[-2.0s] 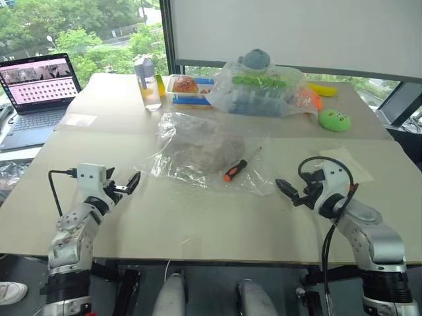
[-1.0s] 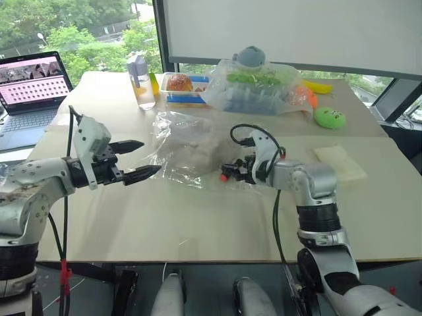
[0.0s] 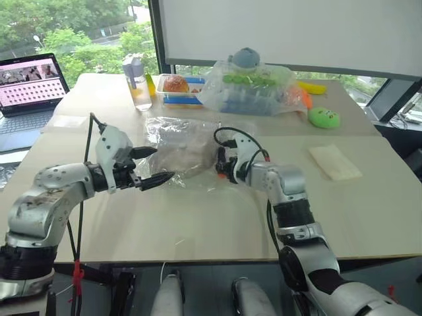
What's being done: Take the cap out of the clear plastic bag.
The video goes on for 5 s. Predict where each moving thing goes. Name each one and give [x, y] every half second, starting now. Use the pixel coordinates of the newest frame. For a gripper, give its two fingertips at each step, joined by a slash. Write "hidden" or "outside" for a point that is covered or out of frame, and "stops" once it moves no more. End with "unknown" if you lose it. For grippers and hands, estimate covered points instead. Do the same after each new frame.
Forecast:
black and orange screwdriver: [222, 155] [265, 137] [328, 152] [320, 173] [319, 173] [324, 175] [331, 178] stops
clear plastic bag: [200, 153] [203, 153] [202, 154] [202, 154] [203, 154] [208, 152] [218, 145] [225, 151] [232, 163] [239, 175] [242, 187]
beige cap: [188, 153] [194, 149] [192, 149] [192, 149] [193, 149] [199, 146] [209, 141] [217, 144] [224, 150] [231, 157] [235, 165]
left gripper: [175, 173]/[158, 150] [195, 171]/[181, 147] [209, 174]/[198, 149] [209, 175]/[198, 150] [202, 186]/[195, 160] [195, 193]/[194, 169] [196, 171]/[194, 160] [200, 168]/[199, 163] [203, 170]/[202, 167] [206, 172]/[205, 170] [199, 155]/[180, 146]
right gripper: [217, 167]/[220, 160] [259, 151]/[264, 147] [332, 165]/[335, 161] [321, 178]/[336, 164] [292, 178]/[309, 164] [261, 185]/[276, 166] [260, 182]/[277, 165] [259, 179]/[276, 163] [257, 176]/[275, 160] [256, 172]/[274, 156] [266, 159]/[287, 147]

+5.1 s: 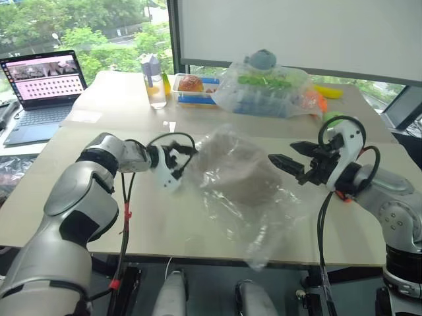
black and orange screwdriver: [330, 180] [328, 178] [323, 175] stops
clear plastic bag: [243, 190] [239, 190] [235, 189] [234, 185] [223, 172] [205, 154] [195, 145] [194, 147] stops
beige cap: [236, 167] [231, 165] [226, 164] [229, 164] [221, 155] [203, 142] [190, 132] [187, 133] stops
left gripper: [197, 152]/[175, 142] [144, 124]/[121, 124] [228, 157]/[219, 127] [242, 185]/[234, 159] [222, 178]/[215, 161] [201, 155]/[197, 143] [195, 141]/[192, 128] [206, 139]/[202, 115] [218, 177]/[219, 148] [221, 188]/[222, 158] [214, 188]/[214, 160]
right gripper: [268, 156]/[289, 145] [268, 155]/[290, 144] [272, 158]/[292, 146] [274, 171]/[295, 155] [276, 185]/[296, 167] [276, 197]/[294, 177] [274, 199]/[291, 178] [271, 195]/[287, 174] [263, 193]/[280, 173] [258, 194]/[275, 174] [254, 193]/[271, 174]

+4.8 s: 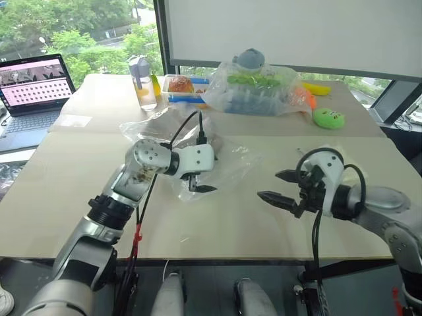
clear plastic bag: [193, 149] [192, 150] [190, 150] [190, 150] [190, 150] [189, 150] [189, 149] [188, 145] [187, 145] stops
left gripper: [217, 189]/[218, 159] [208, 188]/[208, 161] [218, 146]/[209, 118] [202, 144]/[191, 116] [197, 150]/[186, 122] [196, 154]/[185, 126] [194, 157]/[183, 129] [194, 162]/[184, 134] [198, 168]/[187, 140] [201, 173]/[191, 145] [207, 175]/[198, 152]
right gripper: [257, 194]/[274, 174] [249, 191]/[266, 172] [244, 174]/[253, 166] [235, 177]/[239, 174] [229, 181]/[231, 179] [229, 181]/[231, 179] [222, 169]/[224, 167] [215, 153]/[217, 151] [218, 153]/[221, 150] stops

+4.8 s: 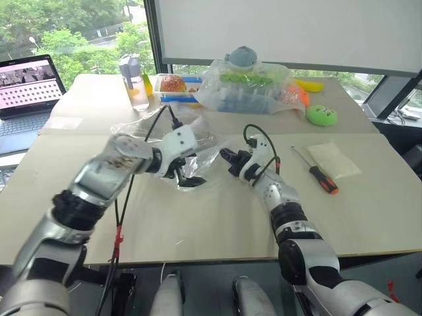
clear plastic bag: [184, 145] [183, 146] [182, 146] [182, 145] [181, 145] [180, 145] [178, 145] [176, 147] [191, 152] [214, 158] [216, 163]
beige cap: [179, 135] [180, 135] [180, 136] [181, 137] [179, 139] [177, 141] [174, 142] [177, 148] [211, 164] [264, 181] [325, 98]
left gripper: [206, 181]/[196, 155] [207, 166]/[199, 148] [208, 152]/[202, 141] [214, 131]/[212, 128] [217, 132]/[215, 129] [219, 133]/[218, 130] [222, 134]/[221, 131] [222, 142]/[221, 140] [226, 157]/[225, 154] [237, 162]/[236, 159] [235, 170]/[233, 167]
right gripper: [220, 153]/[223, 149] [219, 151]/[221, 148] [218, 149]/[220, 146] [217, 149]/[219, 147] [214, 151]/[217, 147] [212, 153]/[215, 147] [206, 156]/[210, 148] [201, 163]/[205, 156] [231, 179]/[233, 176] [289, 199]/[291, 197] outside

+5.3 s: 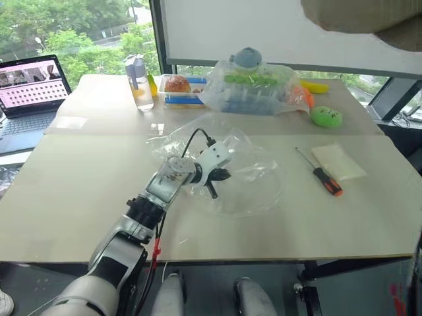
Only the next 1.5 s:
clear plastic bag: [217, 165] [196, 161] [185, 167] [191, 171]
beige cap: [373, 10] [249, 129] [245, 152] [257, 152]
left gripper: [231, 176]/[229, 173] [216, 178]/[215, 176] [223, 190]/[217, 178] [157, 146]/[140, 146]
right gripper: outside [272, 144]/[276, 141] [274, 163]/[279, 160] [298, 167]/[321, 164]

